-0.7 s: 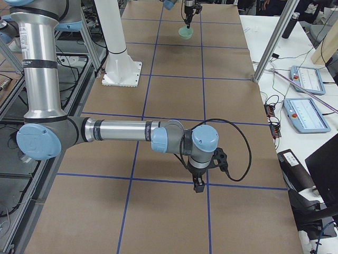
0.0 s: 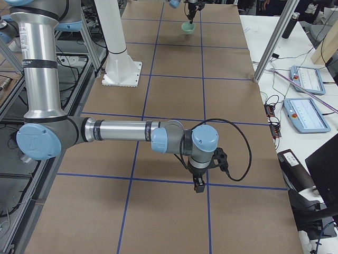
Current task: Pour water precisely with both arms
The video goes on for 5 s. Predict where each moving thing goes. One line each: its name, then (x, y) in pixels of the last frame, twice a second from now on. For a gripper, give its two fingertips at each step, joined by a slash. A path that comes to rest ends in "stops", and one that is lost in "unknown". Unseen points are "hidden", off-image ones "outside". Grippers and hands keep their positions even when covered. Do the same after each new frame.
robot's left gripper: (191, 24)/(191, 24) (192, 25)/(191, 26) (198, 15)/(195, 18) outside/(198, 2) outside outside outside outside stops
robot's right gripper: (192, 169)/(196, 188) (192, 169)/(197, 188) (192, 170)/(197, 189) (191, 171)/(196, 190) (190, 173)/(195, 192) (189, 174)/(193, 194) stops

